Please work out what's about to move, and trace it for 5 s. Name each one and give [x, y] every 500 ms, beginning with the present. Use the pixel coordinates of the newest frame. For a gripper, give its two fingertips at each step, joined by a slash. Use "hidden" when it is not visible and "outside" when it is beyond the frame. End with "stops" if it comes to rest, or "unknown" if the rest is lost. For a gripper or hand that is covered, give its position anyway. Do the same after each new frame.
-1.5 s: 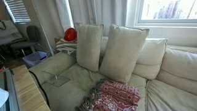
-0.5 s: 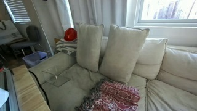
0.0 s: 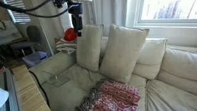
red patterned fringed blanket: [110, 99] [110, 99] [110, 99] [110, 99] [110, 99] [110, 99] [110, 99] [110, 99] [115, 99] [125, 97] [140, 95]
gripper: [80, 36]/[76, 33] [86, 61]/[85, 55] [87, 62]/[86, 56] [89, 62]/[89, 56] [100, 73]/[100, 66] [106, 86]/[106, 78] [113, 89]/[113, 81] [114, 91]/[114, 86] [121, 89]/[121, 87] [138, 88]/[138, 87] [152, 85]/[151, 84]

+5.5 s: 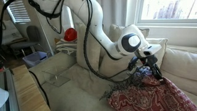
red patterned fringed blanket: [149, 94] [149, 95] [141, 100] [140, 102] stops
gripper: [164, 83]/[163, 82] [165, 84]/[165, 82] [188, 88]/[188, 86] outside [188, 79]/[188, 71] [181, 73]/[179, 65] [171, 58]/[169, 52] [153, 52]/[151, 46] [143, 48]/[142, 43] [135, 42]/[137, 36] [132, 35]/[136, 27]

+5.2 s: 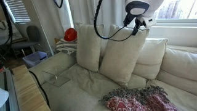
large beige throw pillow: [123, 54] [123, 54] [123, 54] [124, 54] [129, 53] [129, 53] [124, 53] [121, 52] [116, 54] [107, 60] [103, 61]
gripper: [133, 35]/[136, 27] [134, 39]/[136, 31] [136, 38]/[137, 35] [136, 36]/[136, 35] [139, 28]/[139, 27] [135, 22]/[135, 21] [132, 24]/[132, 24] [134, 17]/[133, 16] [124, 23]/[123, 23] [109, 32]/[108, 31] [103, 35]/[102, 34]

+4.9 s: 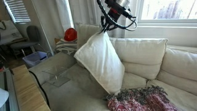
large beige throw pillow: [102, 62] [107, 57] [114, 51] [121, 54] [117, 61] [109, 69] [108, 74] [107, 79] stops
gripper: [103, 34]/[102, 34] [110, 30]/[109, 29] [125, 16]/[124, 15] [135, 9]/[133, 8] [123, 25]/[122, 25] [108, 35]/[105, 33] [114, 33]/[105, 30] [148, 29]/[132, 27] [160, 38]/[143, 35] [159, 47]/[144, 42] [154, 80]/[144, 70]

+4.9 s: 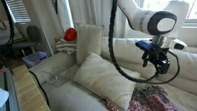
gripper: [156, 76]/[145, 67] [146, 86]/[139, 76] [143, 89]/[138, 79] [128, 103]/[127, 93] [137, 103]/[136, 92] [135, 101]/[134, 91] outside/[138, 102] outside outside outside outside

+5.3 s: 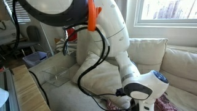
red patterned fringed blanket: [141, 102] [144, 102] [147, 102] [147, 103] [147, 103] [147, 103] [147, 103] [147, 103] [148, 103] [149, 103] [151, 103]
gripper: outside outside outside outside [157, 92]/[159, 86] [150, 104]/[153, 92] [155, 110]/[156, 98] outside/[145, 107] outside/[138, 110] outside [150, 110]/[151, 107]

